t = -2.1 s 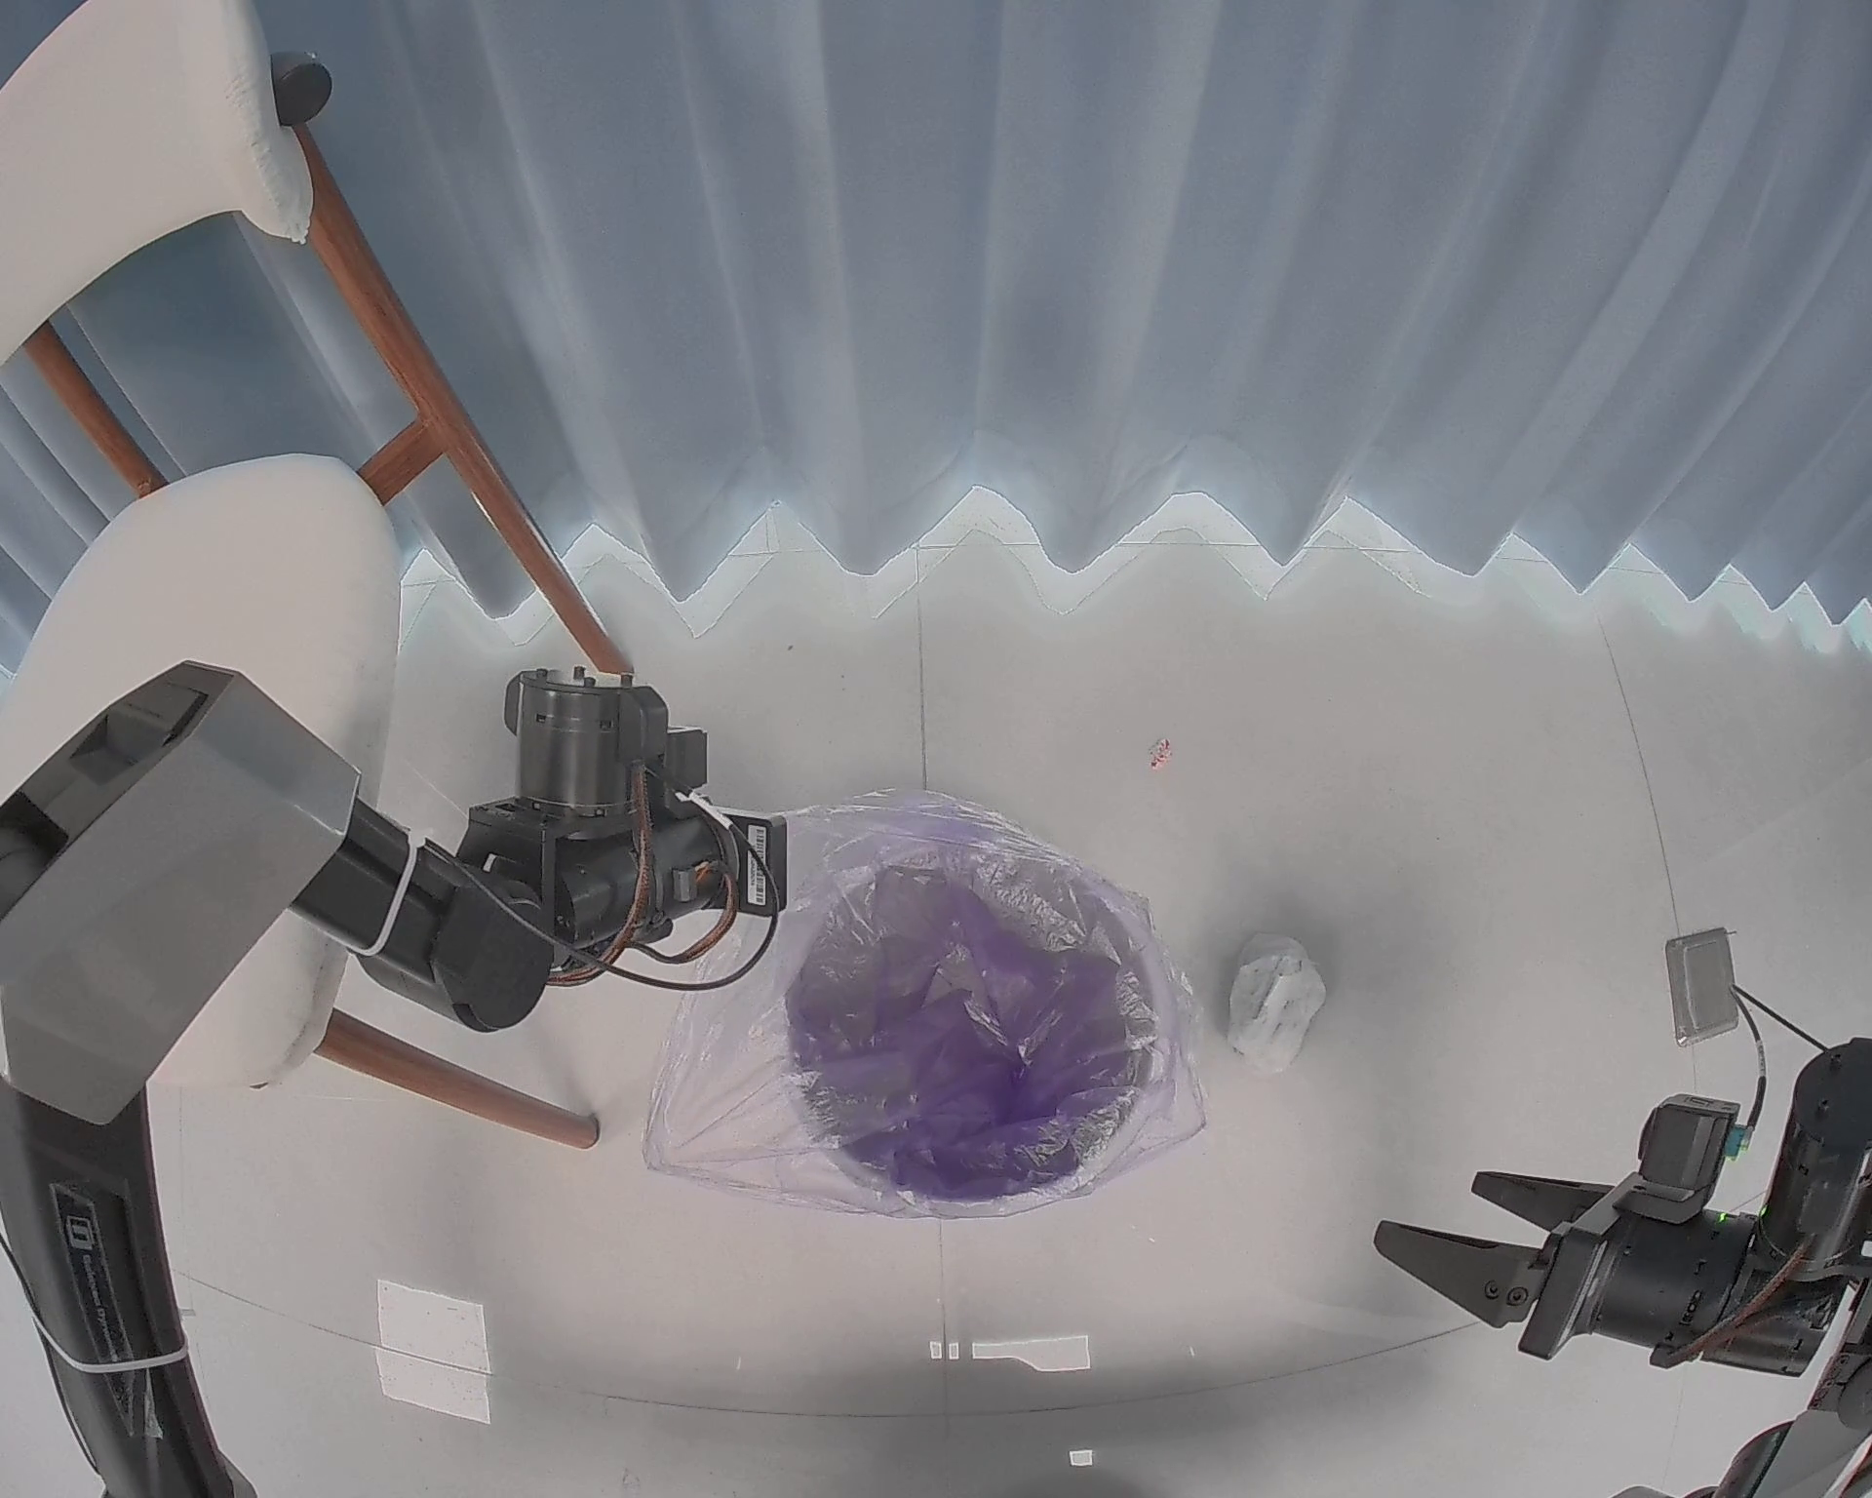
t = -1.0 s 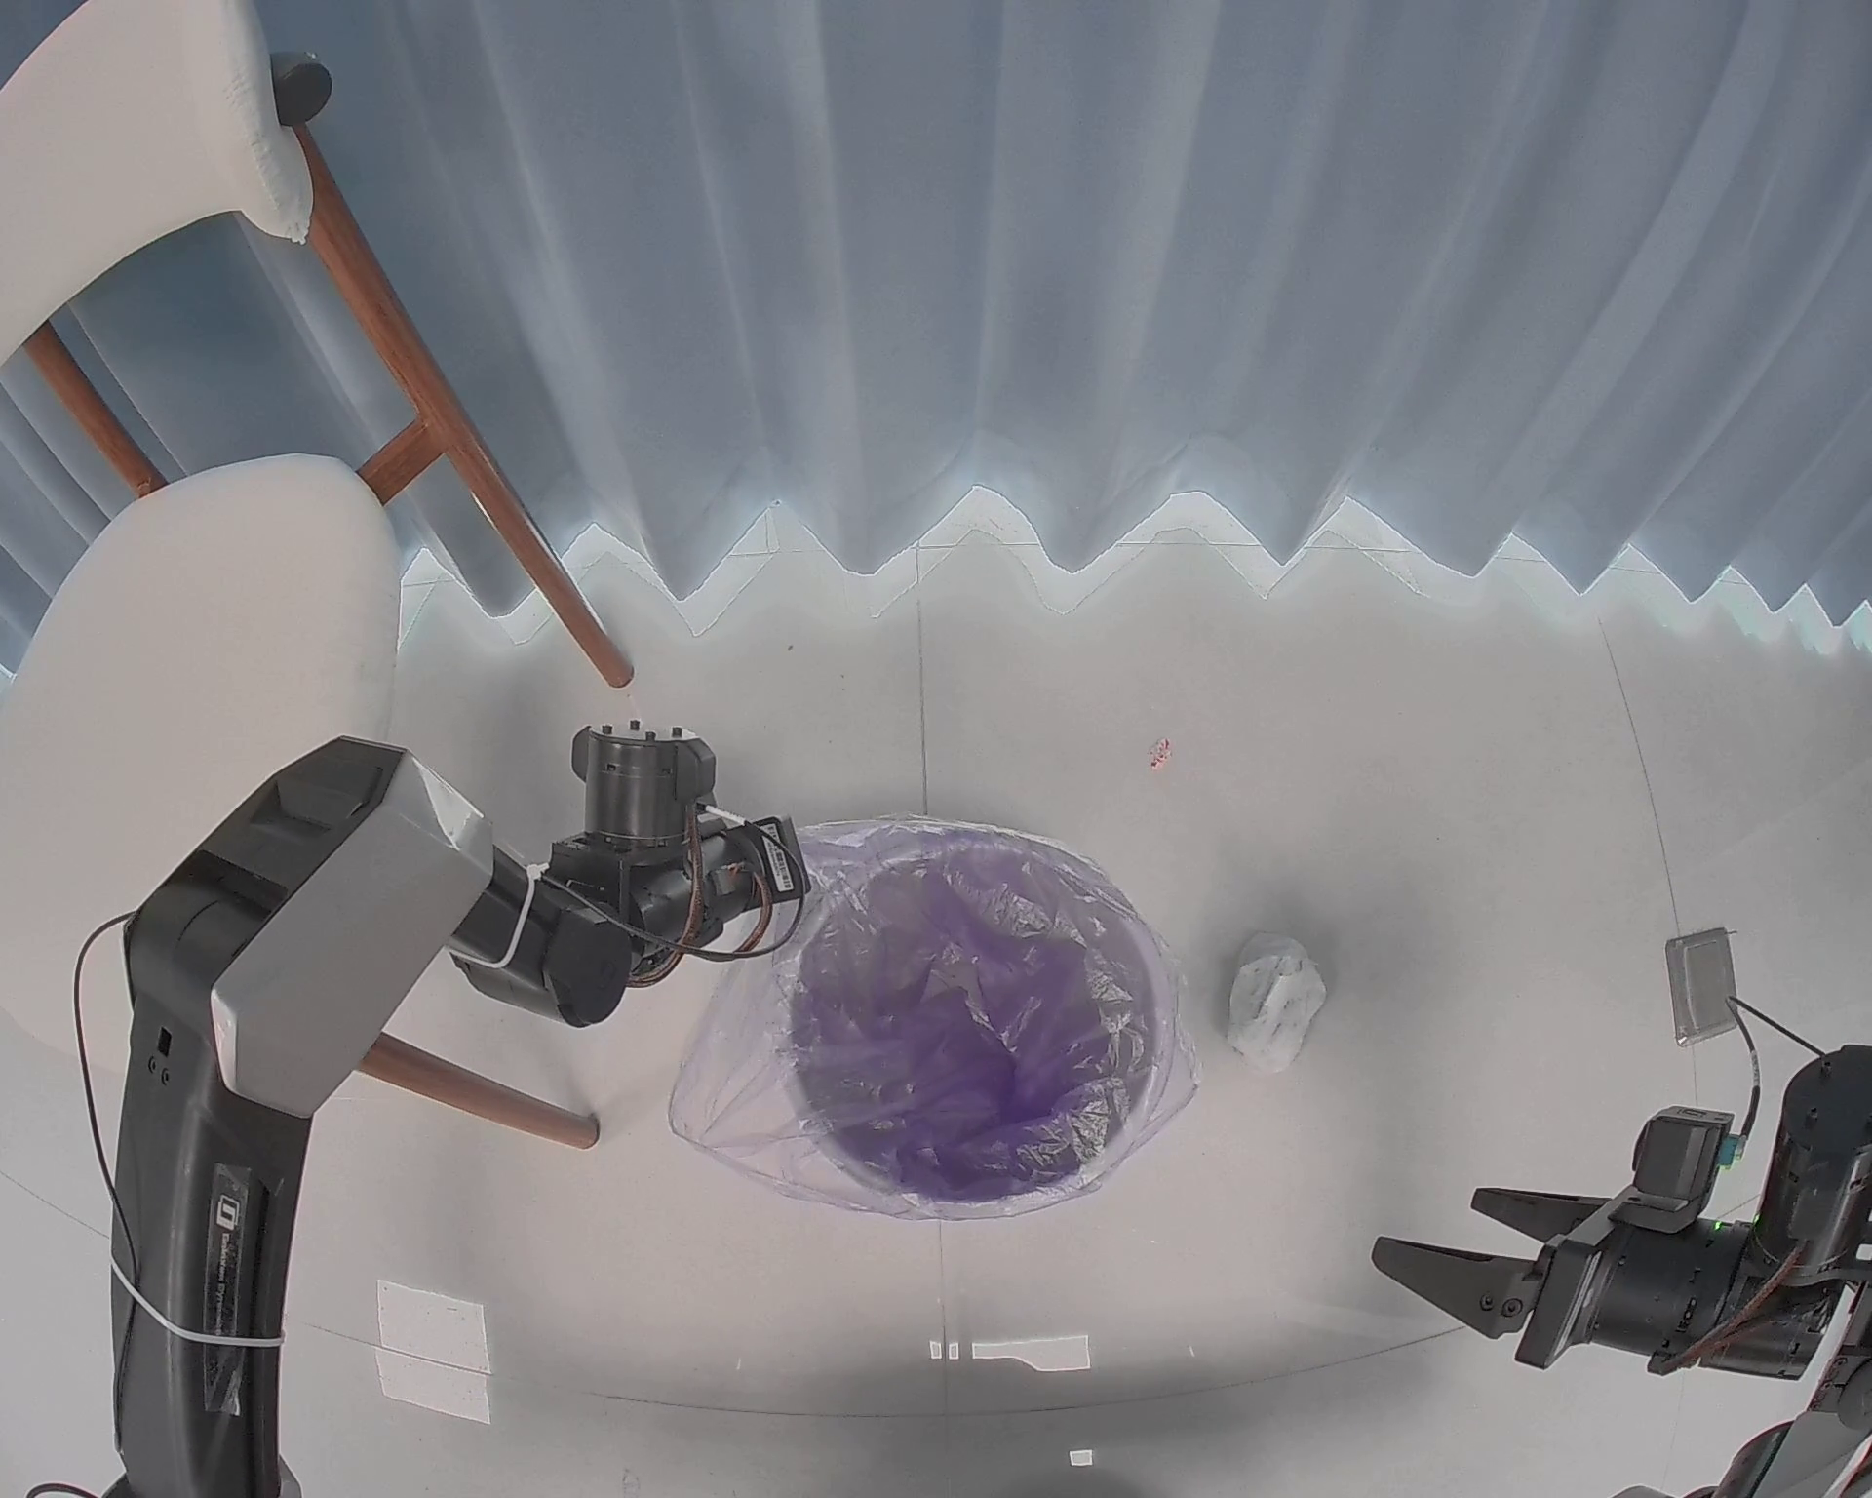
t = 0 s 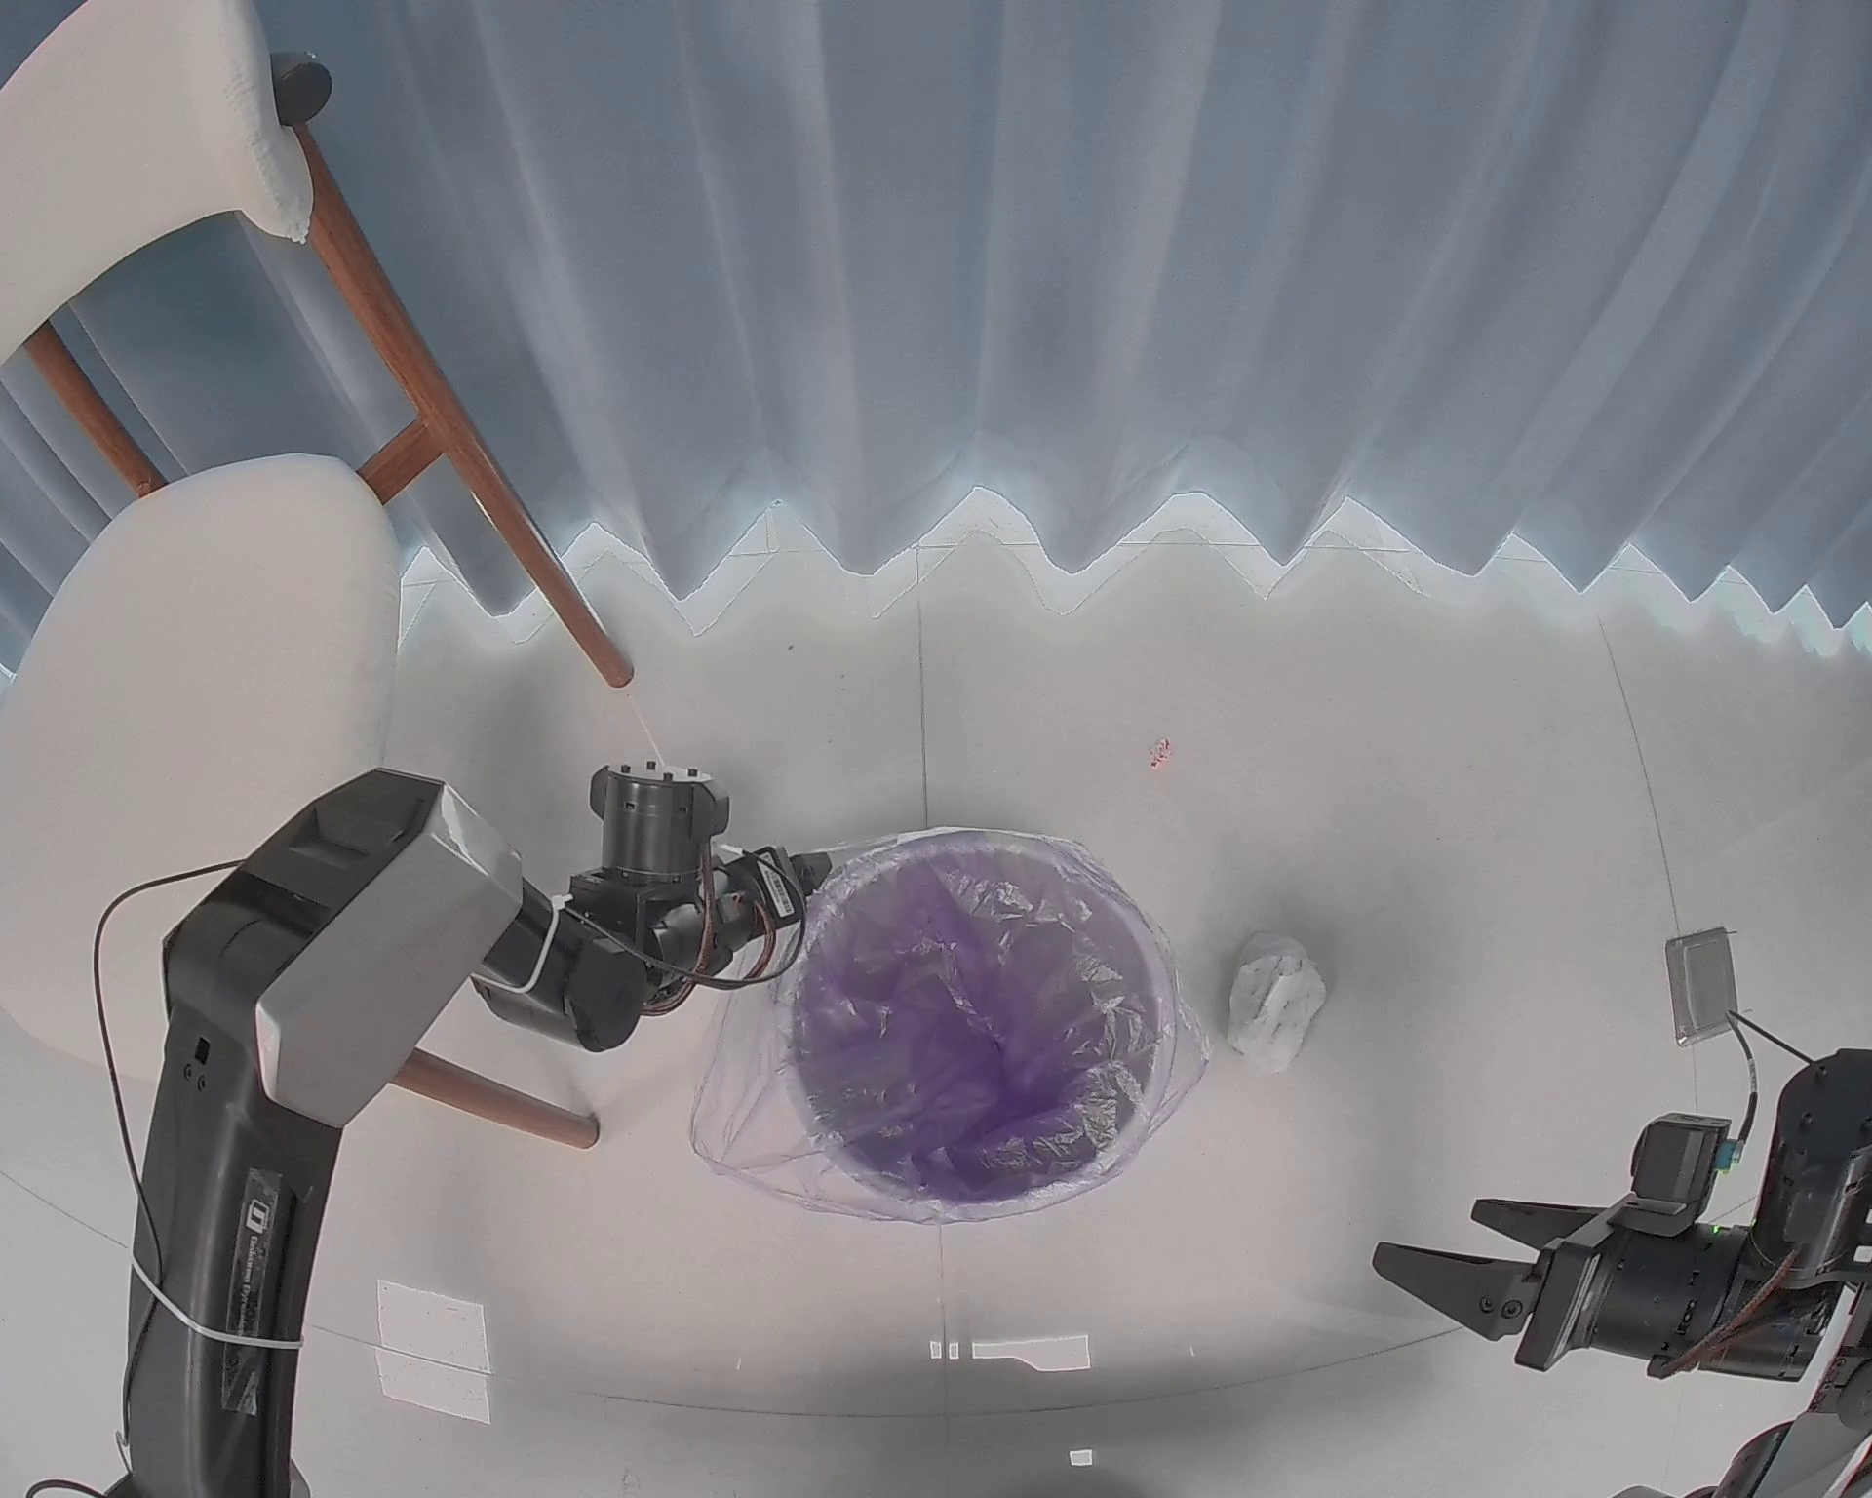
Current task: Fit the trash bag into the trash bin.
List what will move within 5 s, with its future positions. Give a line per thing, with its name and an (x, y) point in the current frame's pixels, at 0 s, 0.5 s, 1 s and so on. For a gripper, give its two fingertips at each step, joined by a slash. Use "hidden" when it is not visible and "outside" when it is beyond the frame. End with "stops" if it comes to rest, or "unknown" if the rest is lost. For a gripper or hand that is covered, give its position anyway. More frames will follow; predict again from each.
robot's left gripper: (733, 902)/(823, 865) (648, 874)/(762, 818) (557, 1141)/(686, 1106) (643, 1160)/(766, 1130) (659, 1182)/(775, 1151) (683, 1182)/(801, 1153) (676, 1176)/(798, 1148) (646, 1185)/(769, 1158) stops
robot's right gripper: (1382, 1268)/(1475, 1227) (1384, 1272)/(1479, 1232) (1388, 1289)/(1486, 1255) (1391, 1286)/(1489, 1257) (1392, 1285)/(1489, 1256) (1393, 1277)/(1489, 1257) (1329, 1155)/(1438, 1135) (1262, 1110)/(1363, 1097) (1214, 1083)/(1315, 1070) (1171, 1046)/(1271, 1034) (1144, 1046)/(1243, 1037)

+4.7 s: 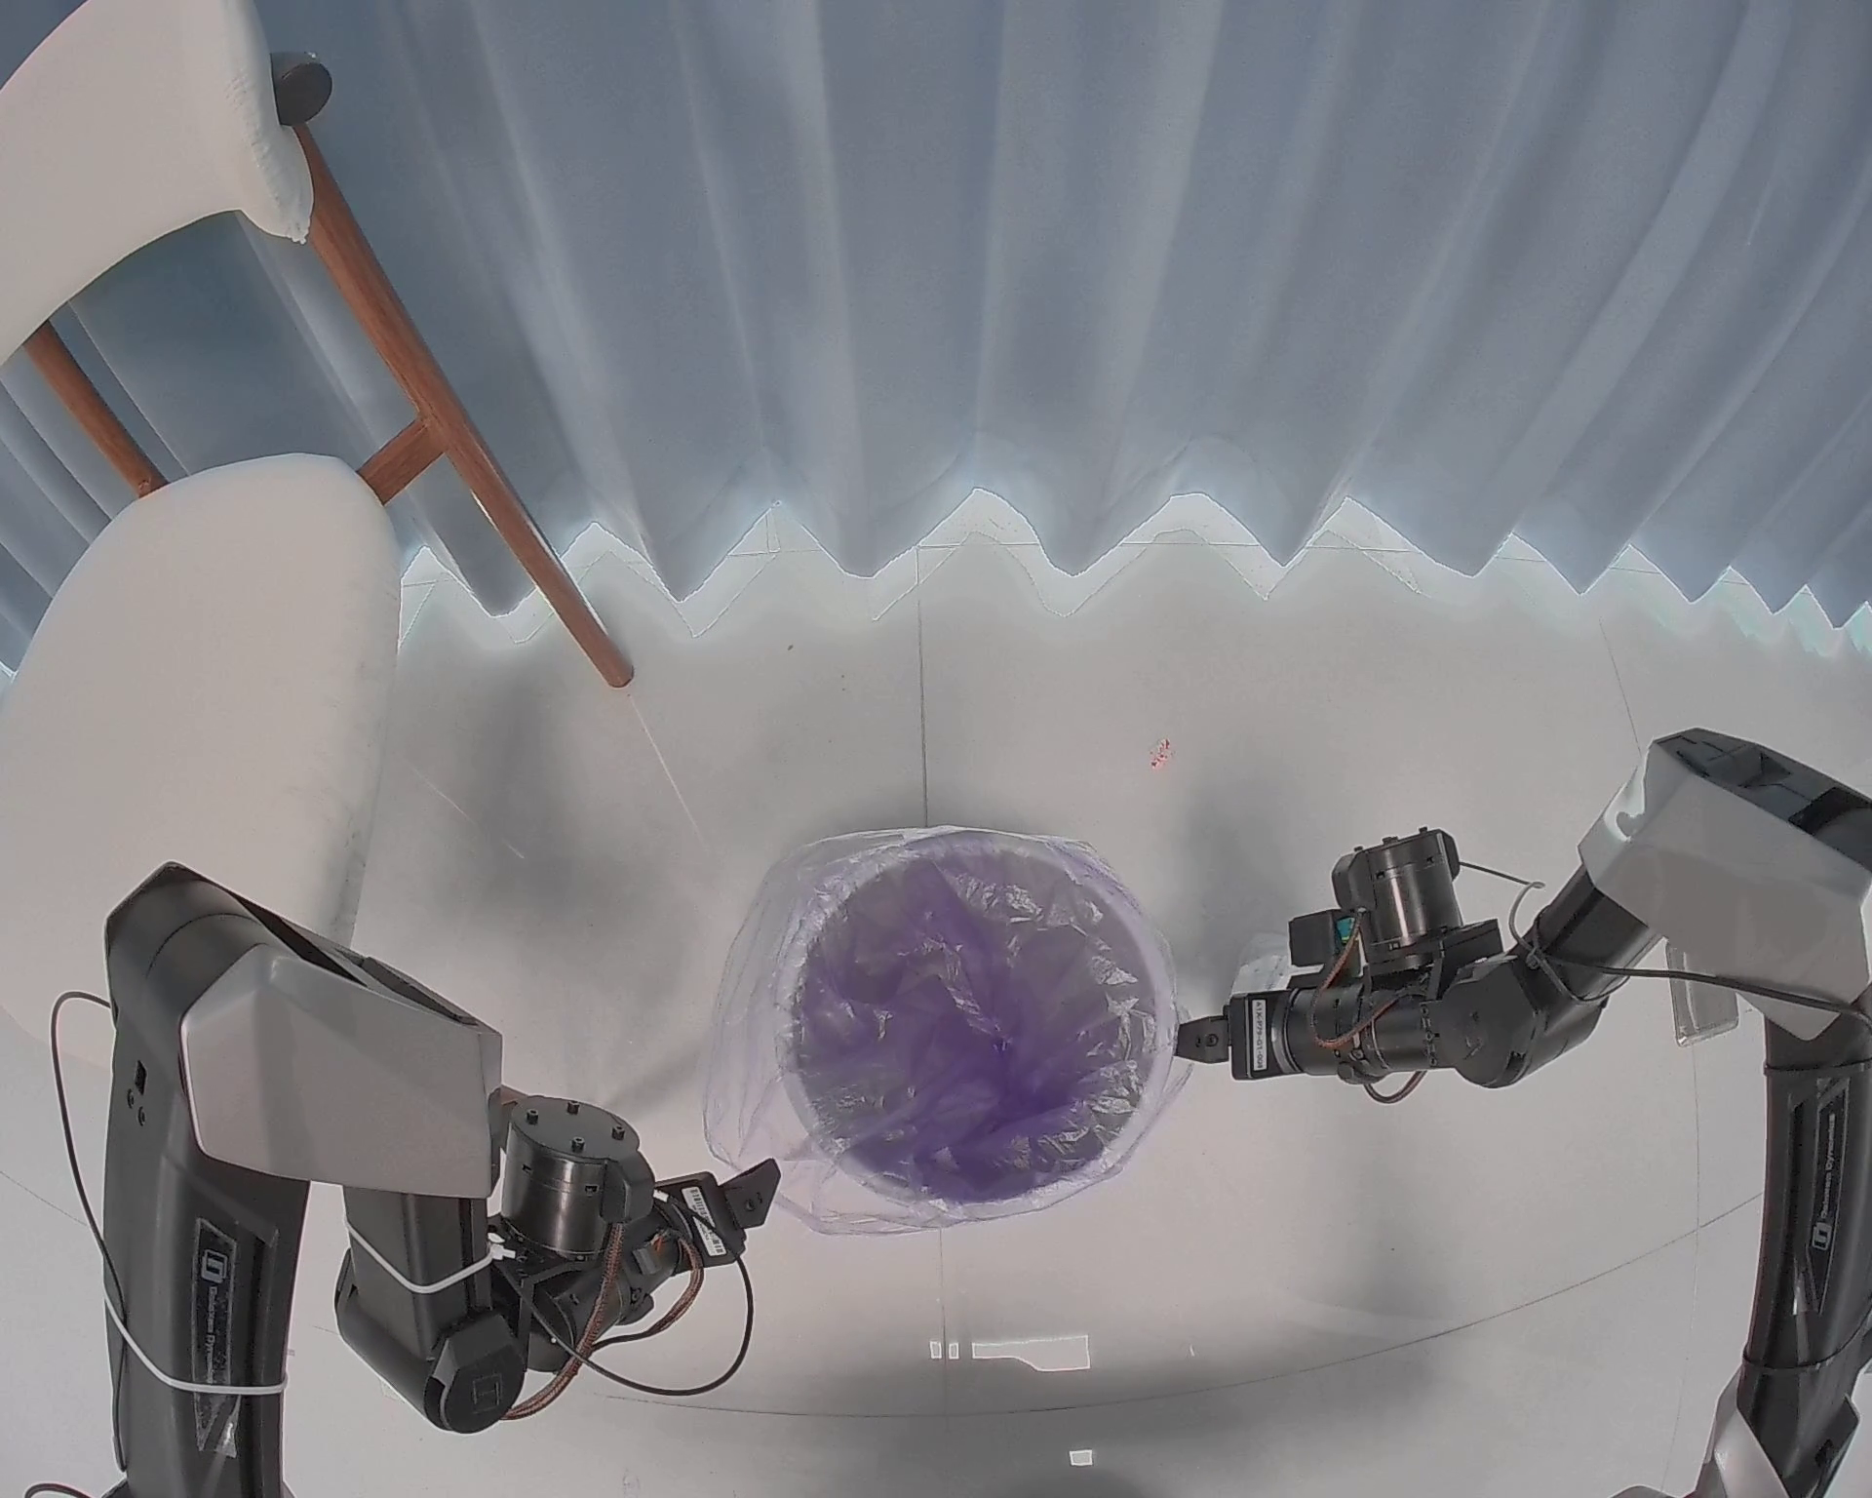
purple trash bag: (951, 1030) (951, 1027) (954, 1030) (953, 1023) (952, 990) (951, 957) (951, 963) (951, 948) stops
round trash bin: (971, 1021) (971, 1021) (971, 1021) (971, 1014) (971, 980) (971, 945) (971, 951) (971, 939) stops
robot's left gripper: (643, 1198)/(767, 1172) (641, 1195)/(765, 1169) (637, 1211)/(762, 1187) (645, 1222)/(779, 1210) (703, 1248)/(846, 1257) (800, 1160)/(953, 1200) (809, 1139)/(956, 1176) (781, 1099)/(926, 1123) (741, 1132)/(876, 1158) (732, 1117)/(864, 1140) (709, 1133)/(847, 1159)
robot's right gripper: (1158, 1049)/(1257, 1037) (1136, 1038)/(1235, 1031) (1151, 1076)/(1252, 1075) (1243, 1078)/(1348, 1080) (1331, 1071)/(1430, 1063) (1394, 1138)/(1489, 1116) (1422, 1135)/(1509, 1126) (1419, 1138)/(1508, 1127) (1417, 1140)/(1507, 1128) (1415, 1155)/(1504, 1150) (1414, 1157)/(1503, 1152)

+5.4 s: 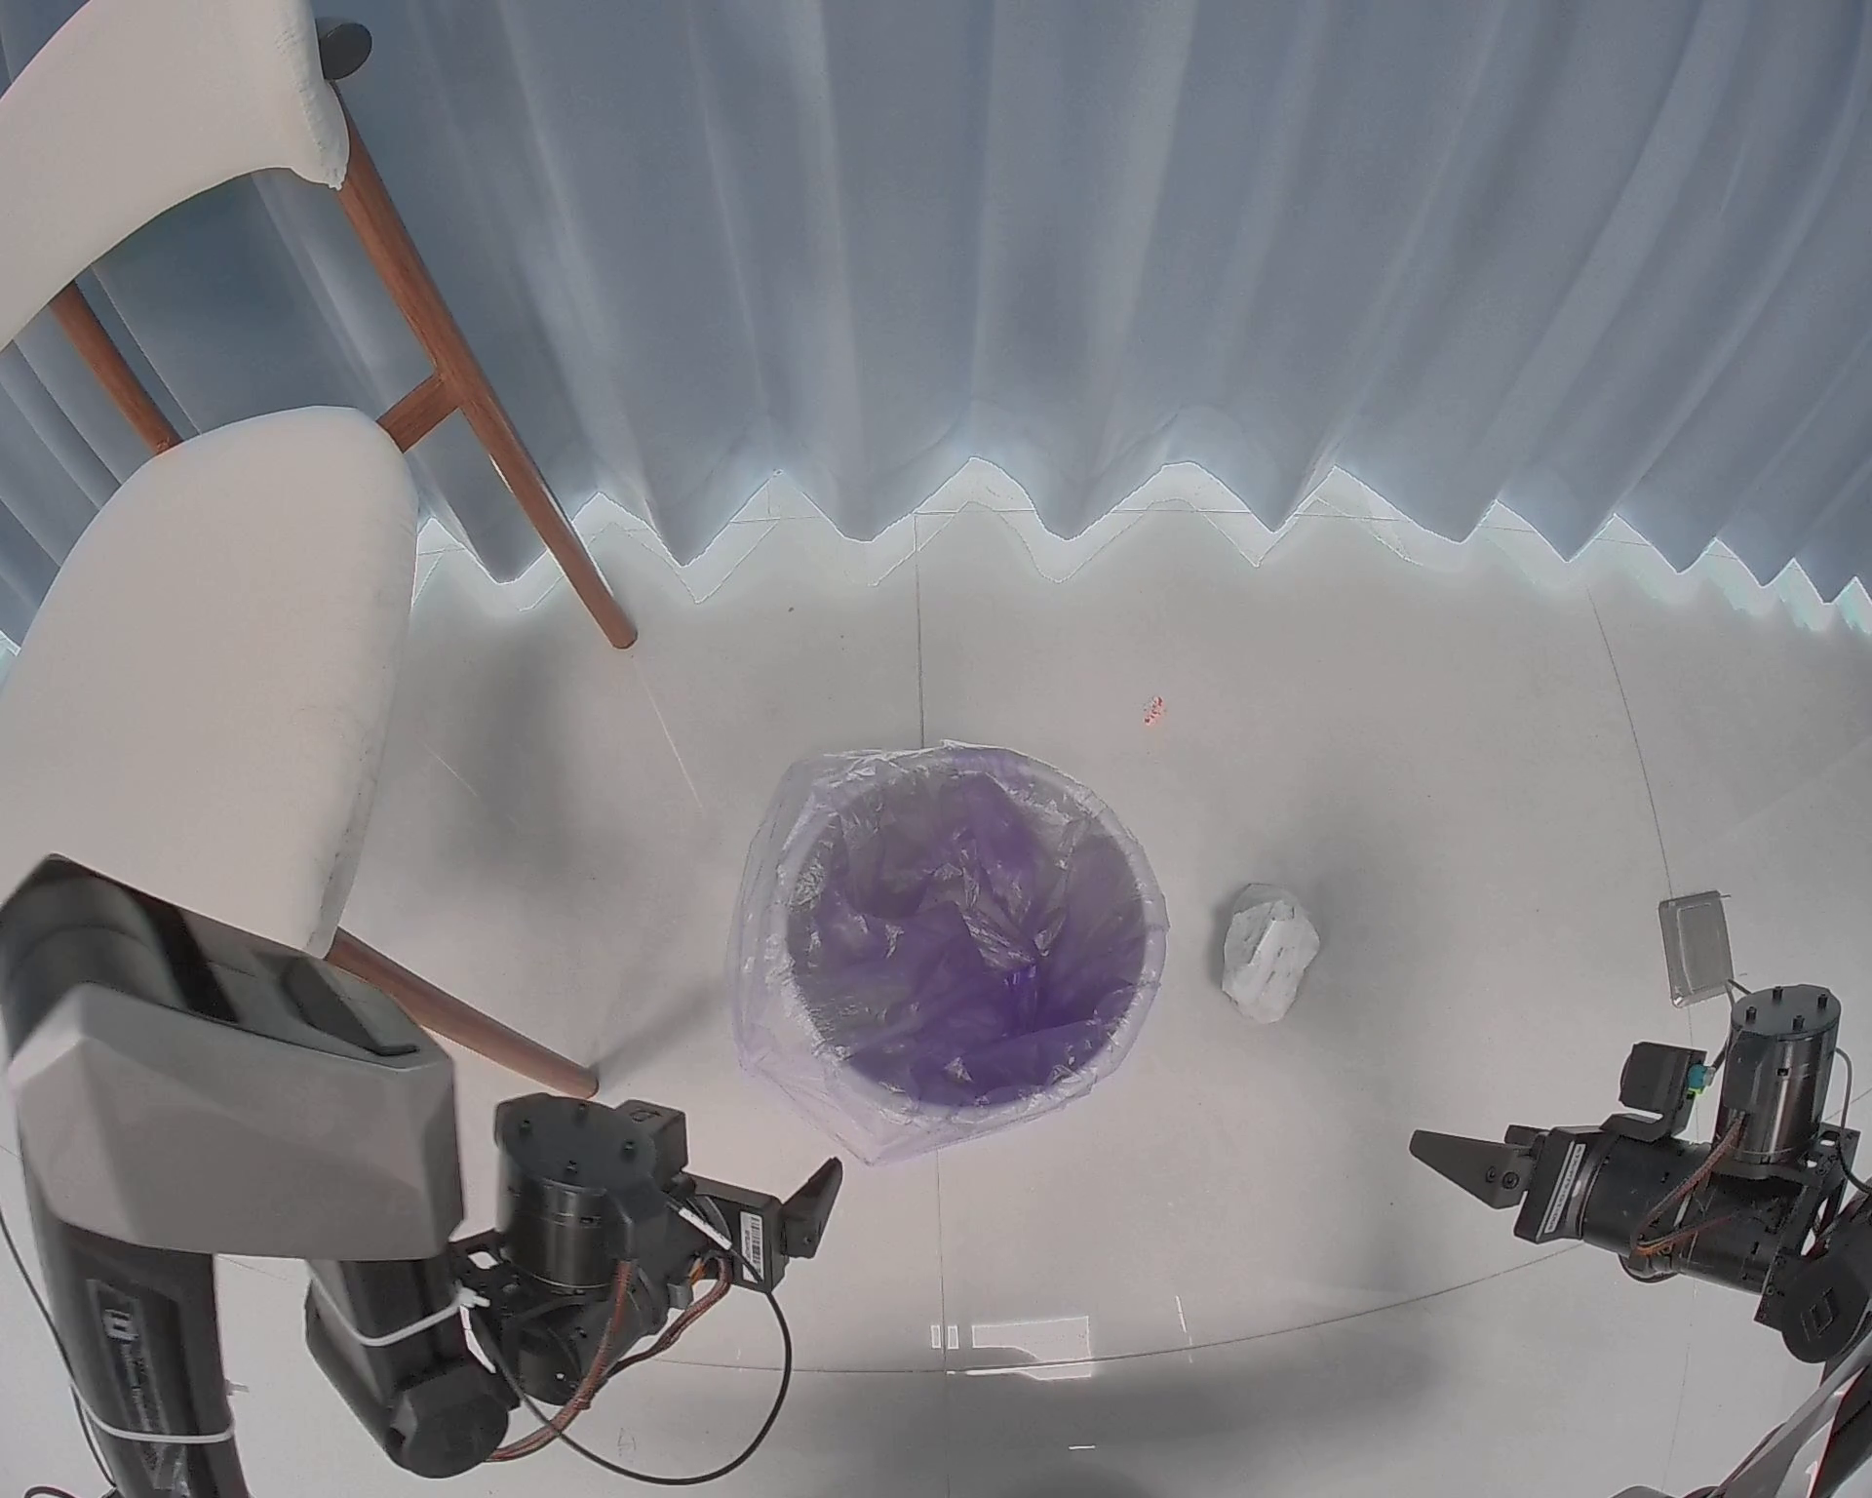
purple trash bag: (948, 945) (948, 945) (948, 945) (948, 945) (948, 945) (949, 946) (963, 947) (989, 946) (968, 963) (897, 994) (835, 994)
round trash bin: (968, 933) (968, 933) (968, 933) (968, 933) (968, 933) (969, 933) (980, 935) (1002, 947) (967, 980) (879, 1014) (811, 1009)
robot's left gripper: (674, 1133)/(828, 1171) (563, 927)/(733, 934) (656, 849)/(736, 669) (771, 924)/(818, 726) (732, 1079)/(873, 986) (780, 1081)/(912, 1000) (856, 1047)/(879, 1034) (835, 1018)/(853, 1013) (825, 909)/(841, 916) (824, 867)/(831, 883) (805, 858)/(817, 892)
robot's right gripper: (1417, 1156)/(1507, 1151) (1433, 1211)/(1528, 1203) (1467, 1244)/(1559, 1231) (1485, 1250)/(1574, 1234) (1485, 1260)/(1571, 1243) (1480, 1266)/(1566, 1246) (1481, 1284)/(1567, 1263) (1489, 1284)/(1572, 1264) (1496, 1310)/(1577, 1287) (1507, 1321)/(1584, 1293) (1508, 1323)/(1584, 1293)

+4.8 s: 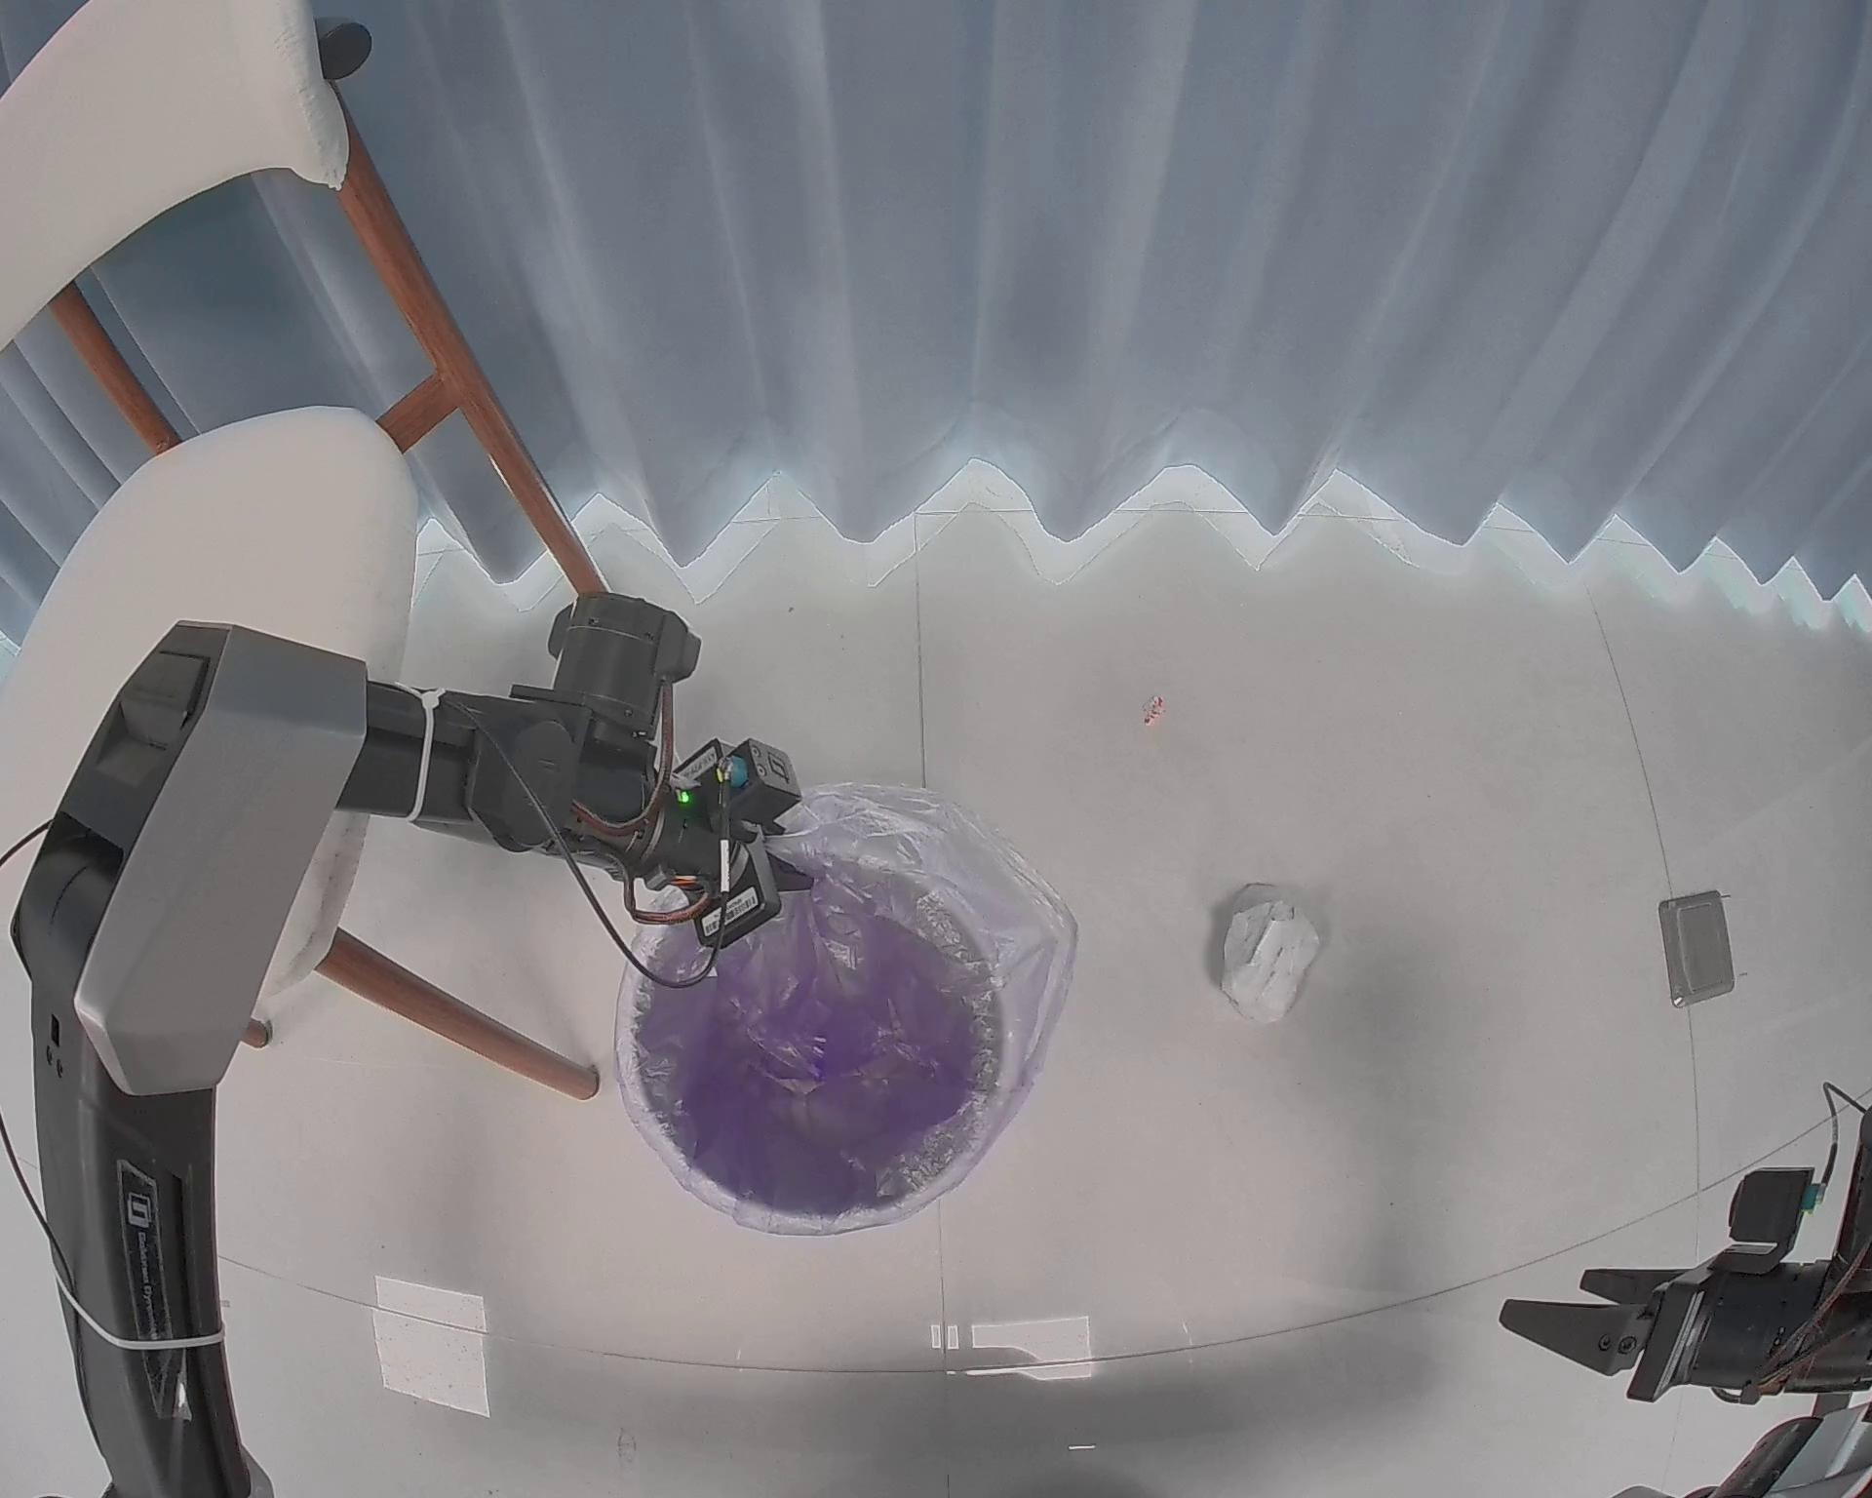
purple trash bag: (839, 1007) (828, 974) (839, 971) (839, 971) (839, 971) (839, 971) (839, 971) (834, 968) (818, 965) (802, 961) (799, 960)
round trash bin: (816, 1024) (804, 986) (813, 980) (813, 980) (813, 980) (813, 980) (813, 980) (813, 980) (803, 973) (794, 966) (790, 963)
robot's left gripper: (810, 862)/(816, 878) (812, 806)/(853, 937) (754, 686)/(803, 826) (655, 639)/(766, 754) (370, 690)/(524, 702) (123, 792)/(233, 771) (87, 833)/(194, 825) (91, 851)/(200, 849) (78, 862)/(185, 860) (70, 891)/(180, 902) (62, 895)/(178, 925)
robot's right gripper: (1507, 1323)/(1583, 1294) (1508, 1323)/(1584, 1293) (1506, 1328)/(1583, 1298) (1457, 1302)/(1543, 1264) (1247, 1245)/(1354, 1191) (1089, 1139)/(1096, 1137) (1004, 1098)/(1011, 1096) (974, 1102)/(981, 1100) (963, 1084)/(969, 1083) (997, 1119)/(1003, 1119) (1030, 1083)/(1037, 1084)

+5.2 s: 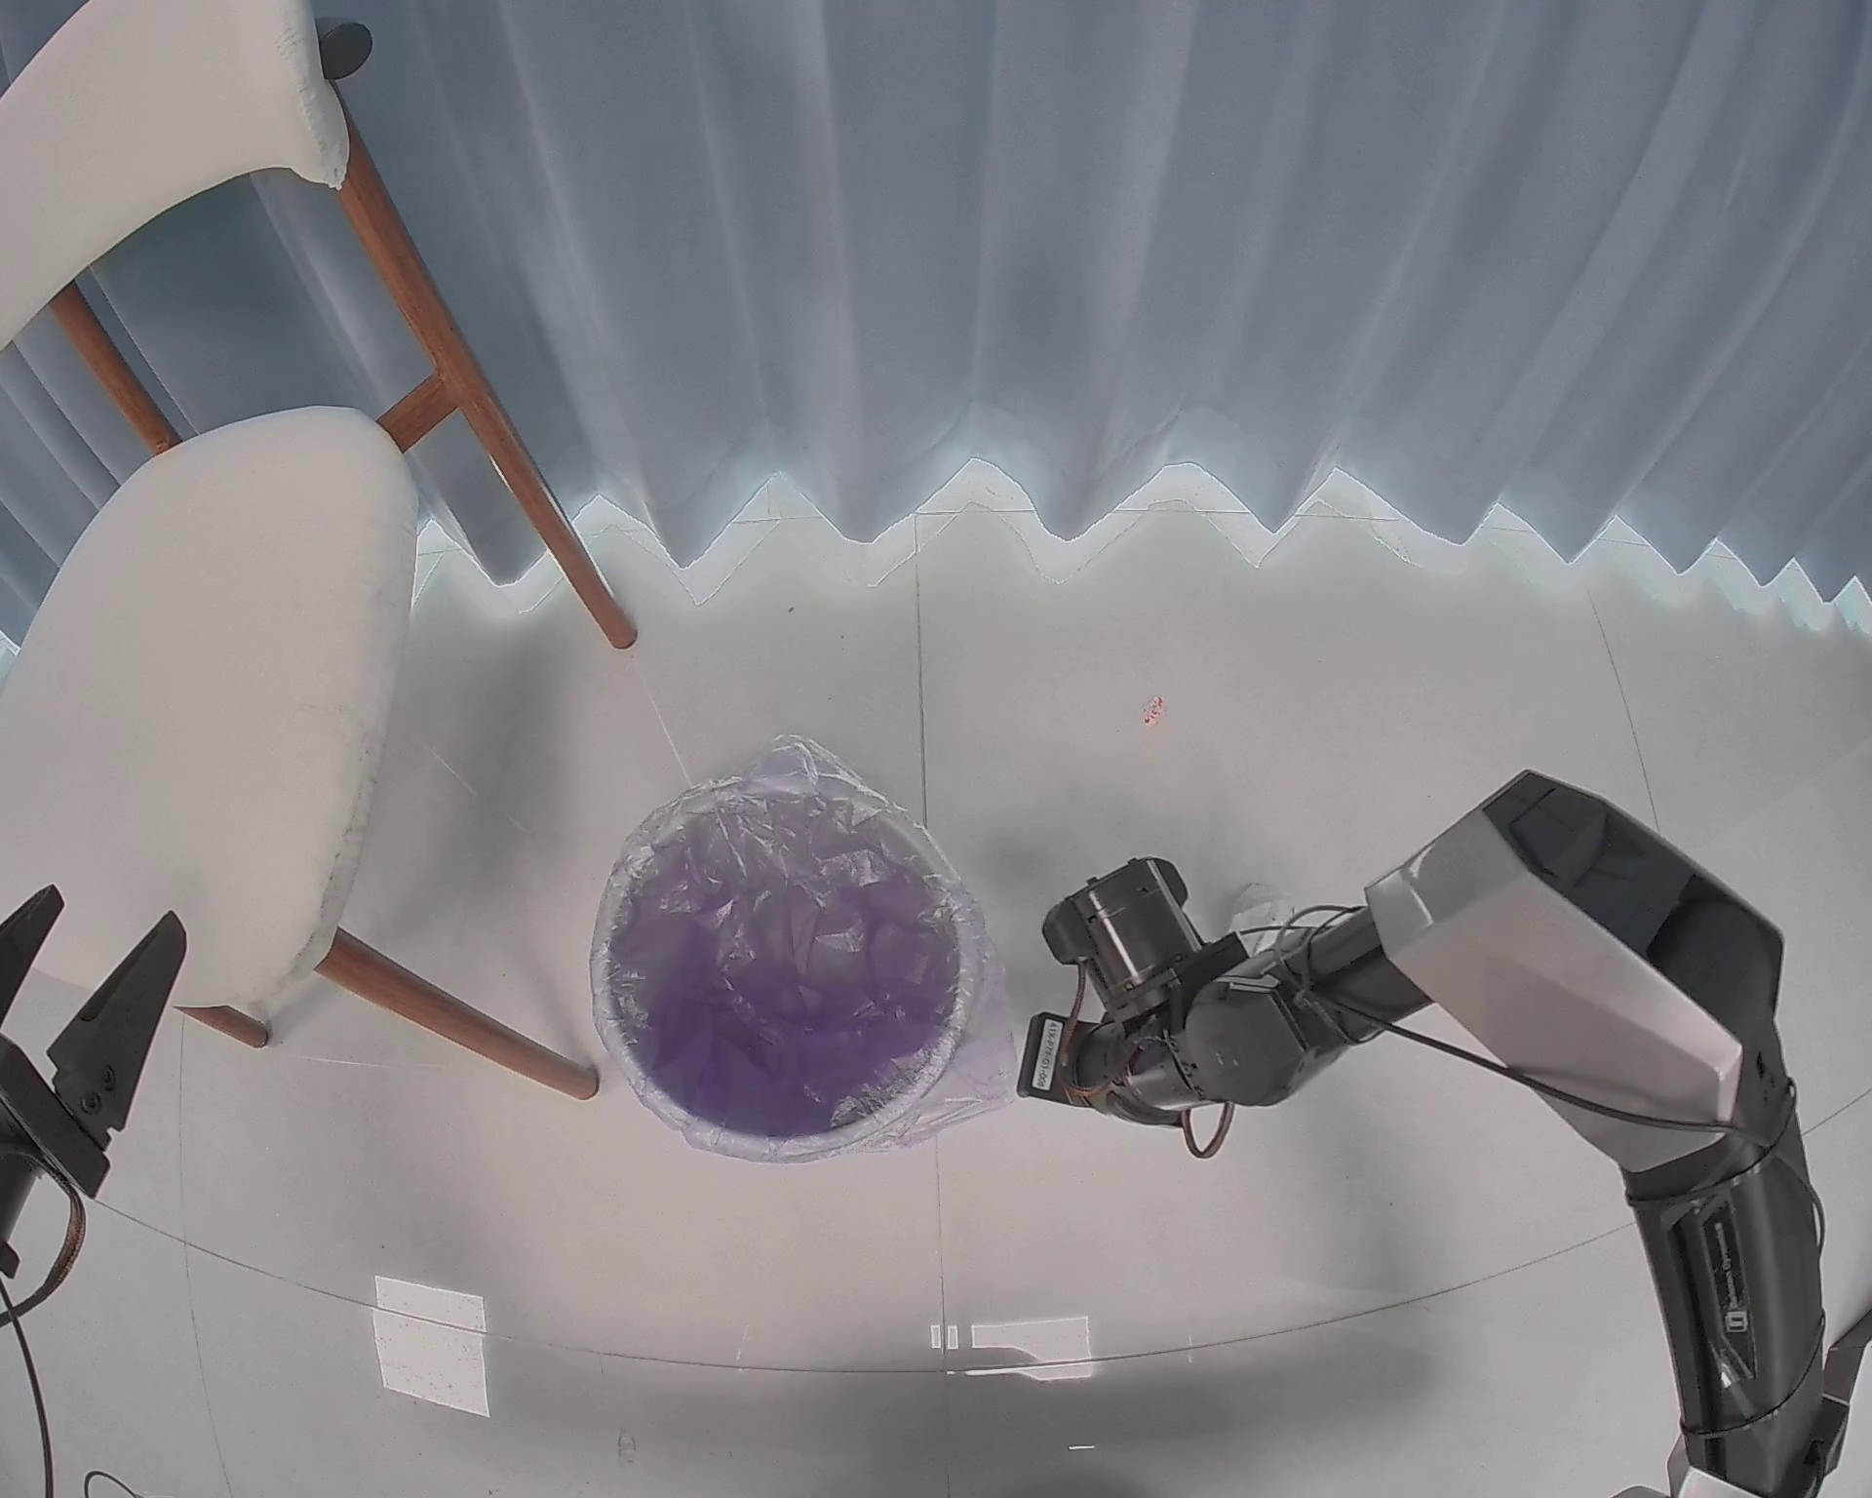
purple trash bag: (801, 960) (801, 960) (801, 960) (801, 960) (817, 956) (843, 949) (907, 892) (984, 832) (1030, 799) (1044, 771) (1042, 745)
round trash bin: (790, 963) (790, 963) (790, 963) (790, 963) (808, 959) (839, 952) (909, 878) (985, 813) (1034, 777) (1049, 748) (1045, 724)
robot's left gripper: (59, 897)/(174, 929) (57, 917)/(172, 950) (63, 935)/(179, 972) (62, 945)/(178, 983) (62, 957)/(179, 996) (62, 948)/(179, 992) (181, 1010)/(294, 1081) (447, 1144)/(561, 1122) (701, 1088)/(836, 1045) (823, 1049)/(950, 1011) (862, 1028)/(972, 973)
robot's right gripper: (1054, 1090)/(1061, 1092) (1112, 1089)/(1119, 1089) (962, 1035)/(1089, 1009) (874, 930)/(1020, 916) (899, 955)/(1027, 934) (972, 942)/(990, 941) (1061, 925)/(1078, 933) (1132, 890)/(1149, 901) (1167, 868)/(1182, 883) (1171, 853)/(1185, 869) (1170, 831)/(1184, 848)

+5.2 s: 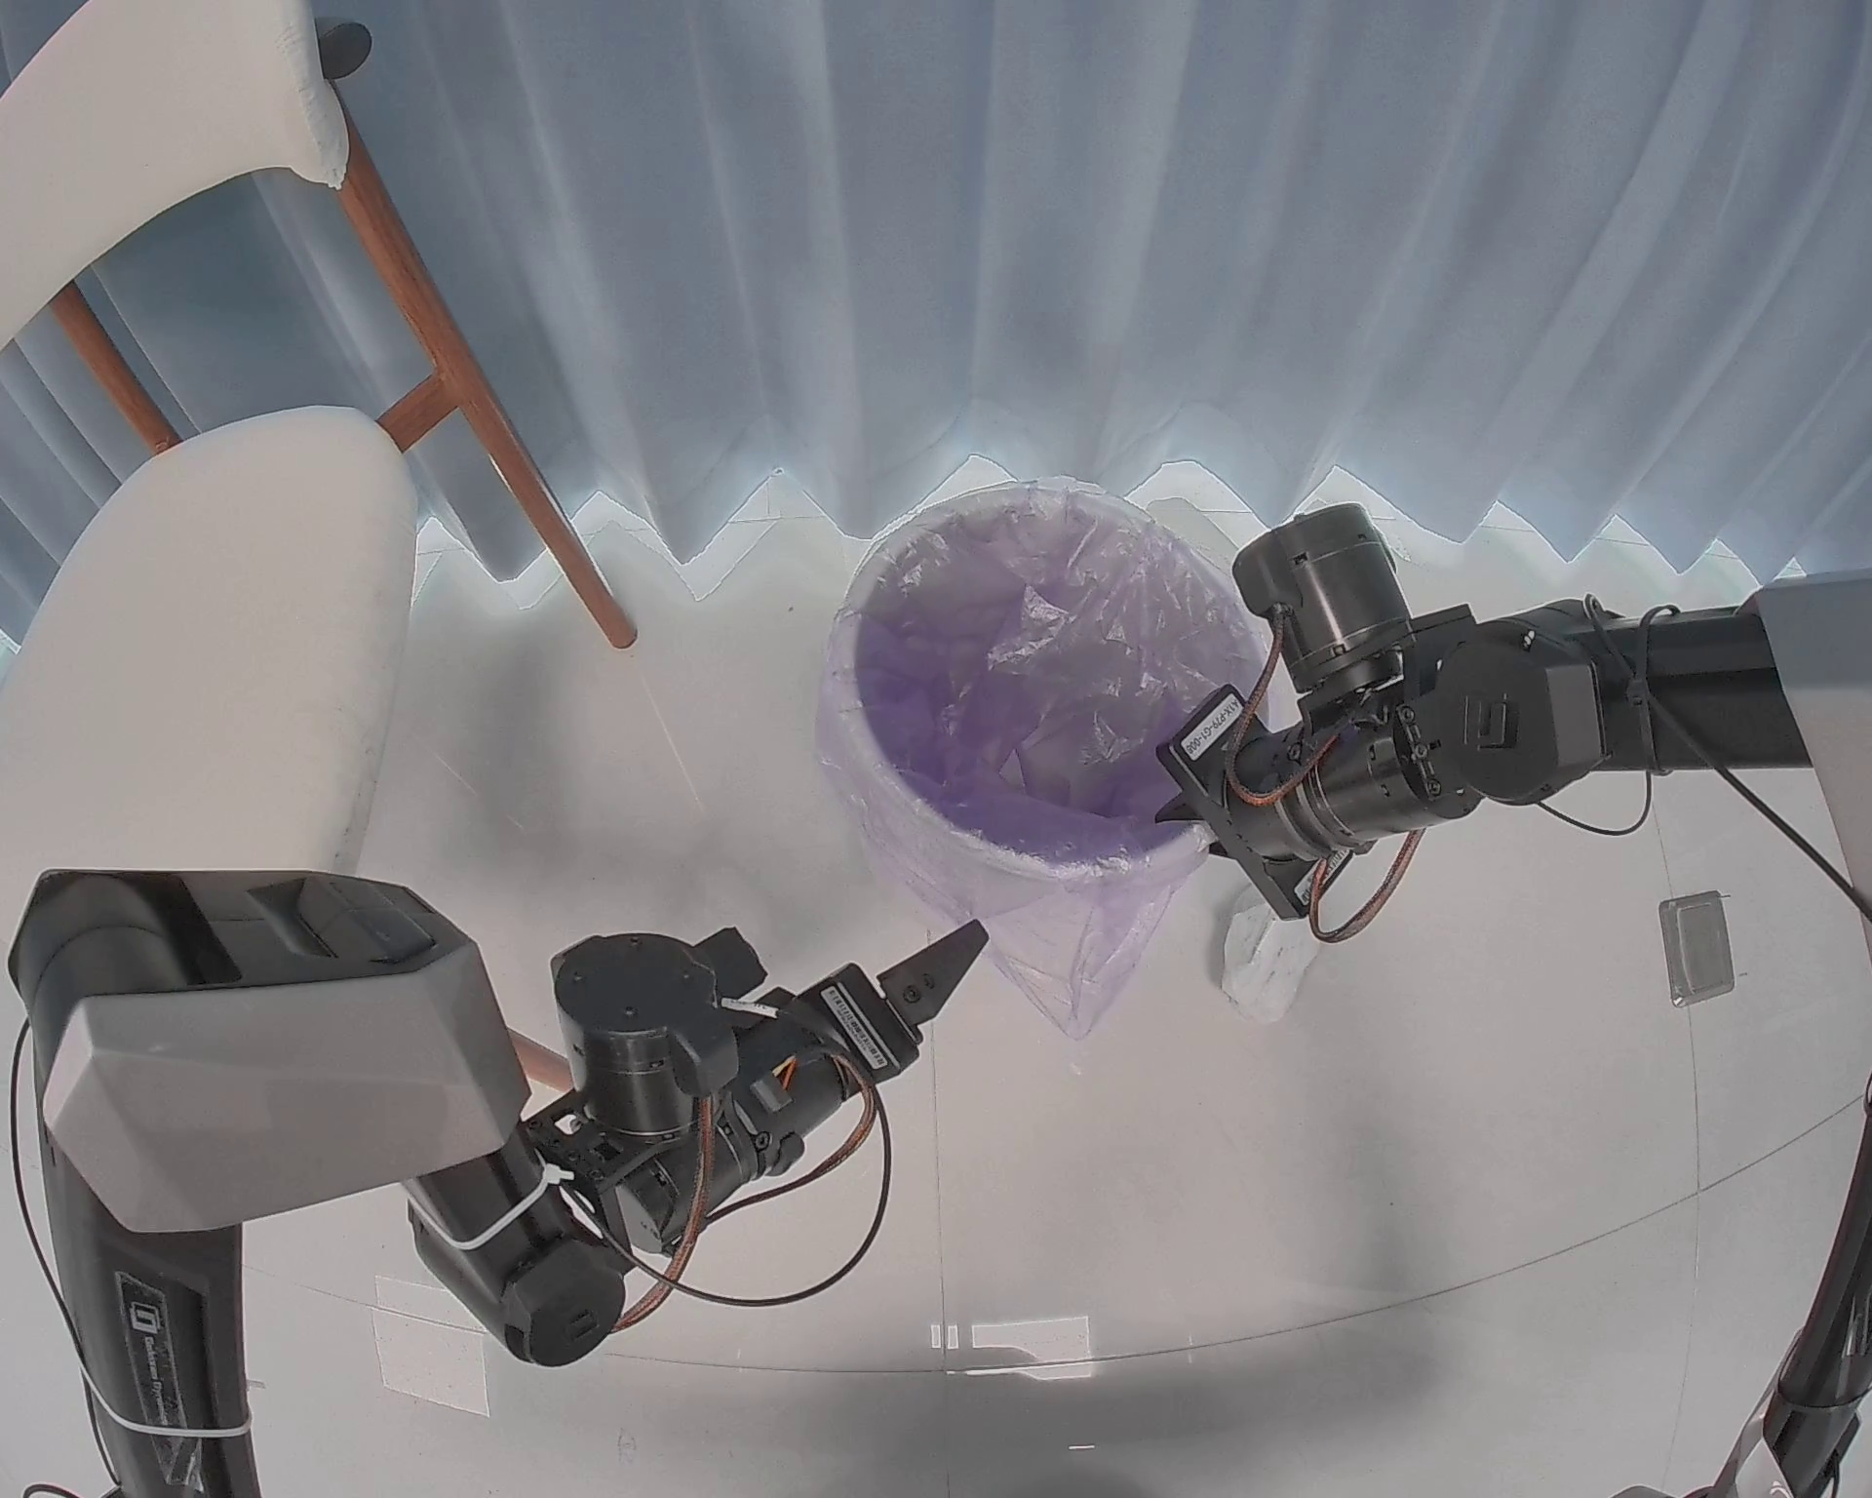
purple trash bag: (1041, 734) (1033, 733) (1028, 734) (1033, 747) (1038, 761) (1086, 914) (1116, 1045) (1114, 1091) (1110, 1103) (1106, 1112) (1101, 1120)
round trash bin: (1044, 714) (1033, 714) (1025, 716) (1033, 724) (1041, 731) (1085, 920) (1113, 1068) (1117, 1110) (1121, 1121) stops
robot's left gripper: (870, 995)/(975, 935) (867, 951)/(947, 898) (876, 940)/(881, 937) (841, 974)/(845, 971) (763, 1023)/(854, 962) (598, 1084)/(698, 1017) (572, 1145)/(648, 1065) (706, 1220)/(787, 1146) (804, 1206)/(892, 1134) (854, 1181)/(858, 1177) (805, 1187)/(809, 1183)
robot's right gripper: (1163, 830)/(1177, 847) (1160, 829)/(1174, 847) (1151, 831)/(1166, 848) (1152, 827)/(1167, 845) (1167, 848)/(1182, 865) (1261, 963)/(1278, 966) (1268, 1008)/(1277, 1001) (1256, 1034)/(1266, 1027) (1257, 1028)/(1266, 1021) (1243, 1031)/(1252, 1023) (1241, 1025)/(1251, 1016)

